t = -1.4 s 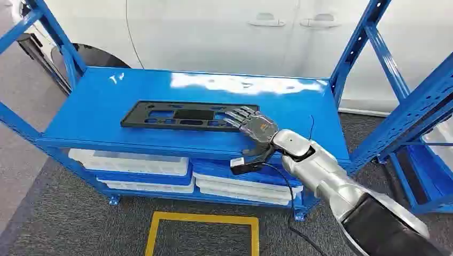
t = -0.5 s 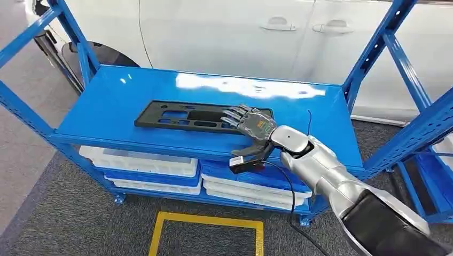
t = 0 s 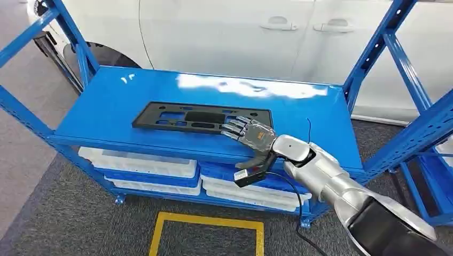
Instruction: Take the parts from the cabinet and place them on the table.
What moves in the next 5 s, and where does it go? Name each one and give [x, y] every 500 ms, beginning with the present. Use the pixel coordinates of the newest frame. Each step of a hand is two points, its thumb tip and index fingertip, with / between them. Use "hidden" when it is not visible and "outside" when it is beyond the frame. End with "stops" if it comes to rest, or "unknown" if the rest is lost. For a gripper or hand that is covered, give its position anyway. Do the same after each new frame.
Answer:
black plastic license plate holder: [203, 119] [210, 120] [217, 122] [224, 123] [217, 125] [224, 125] [214, 126] [223, 125] [216, 126] [226, 125] [226, 126]
right robot hand: [236, 165]/[221, 132] [234, 168]/[218, 134] [231, 170]/[216, 136] [229, 173]/[214, 139] [235, 167]/[221, 134] [241, 156]/[231, 123] [249, 151]/[241, 118] [254, 146]/[239, 119] [254, 143]/[239, 119] [250, 135]/[239, 123] [248, 134]/[238, 123]

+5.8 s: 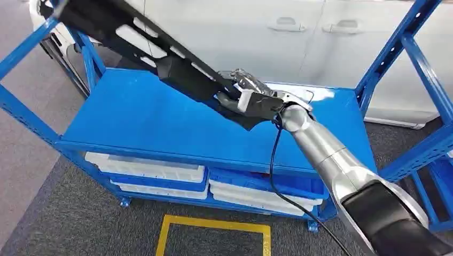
black plastic license plate holder: [168, 64] [226, 28] [240, 22] [250, 20] [253, 21] [261, 19] [271, 18] [282, 18] [284, 21] [285, 28] [283, 32]
right robot hand: [216, 96]/[220, 83] [246, 97]/[251, 83] [252, 96]/[250, 92] [256, 95]/[245, 101] [257, 96]/[246, 102] [263, 93]/[252, 99] [269, 93]/[258, 98] [276, 92]/[265, 97] [278, 96]/[267, 101] [280, 102]/[269, 107] [278, 105]/[266, 110]

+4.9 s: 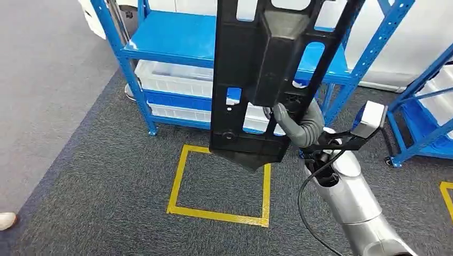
black plastic license plate holder: [283, 32] [283, 34] [280, 35] [279, 34] [278, 35] [282, 35] [288, 36] [292, 38] [290, 40] stops
human hand: outside outside outside [50, 54]/[57, 54] [98, 36]/[103, 36] [136, 28]/[141, 29] [179, 21]/[184, 22] [216, 22]/[221, 23] [262, 20]/[267, 22] [305, 26]/[310, 29] [347, 47]/[351, 51]

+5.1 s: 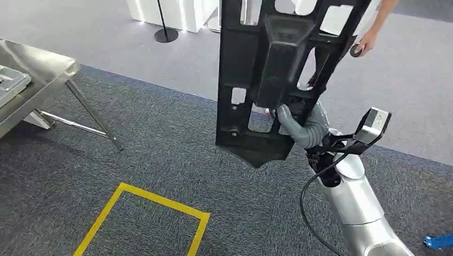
black plastic license plate holder: [287, 39] [290, 32] [293, 25] stops
right robot hand: [282, 107]/[272, 112] [286, 98]/[277, 102] [290, 89]/[283, 93] [288, 90]/[281, 94] stops
human hand: [355, 52]/[360, 56] [400, 72]/[401, 77] [444, 93]/[442, 98] outside outside outside outside outside outside outside outside

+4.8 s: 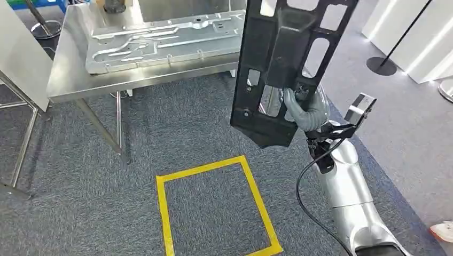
black plastic license plate holder: [294, 25] [290, 25] [293, 23] [290, 23] [292, 22] [290, 25] [290, 23] [291, 23] [294, 25] [290, 25] [279, 23]
right robot hand: [287, 91]/[280, 94] [283, 91]/[276, 94] [287, 89]/[280, 93] [284, 88]/[276, 92] [284, 88]/[277, 91] [282, 90]/[275, 93] [283, 88]/[276, 92] [284, 88]/[277, 92] [287, 88]/[280, 92] [283, 90]/[276, 93] [278, 84]/[271, 87]

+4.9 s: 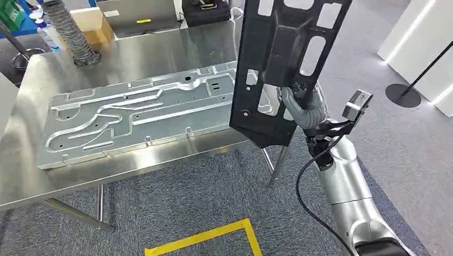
black plastic license plate holder: [292, 25] [228, 14] [223, 68] [221, 104] [228, 112] [241, 106] [242, 89] [239, 68] [226, 54] [214, 42] [207, 34]
right robot hand: [285, 89]/[278, 93] [248, 64]/[244, 62] [248, 89]/[239, 77] [247, 109]/[233, 86] [247, 118]/[232, 88] [245, 113]/[235, 82] [247, 99]/[238, 67] [249, 80]/[247, 45] [294, 122]/[314, 83] outside outside

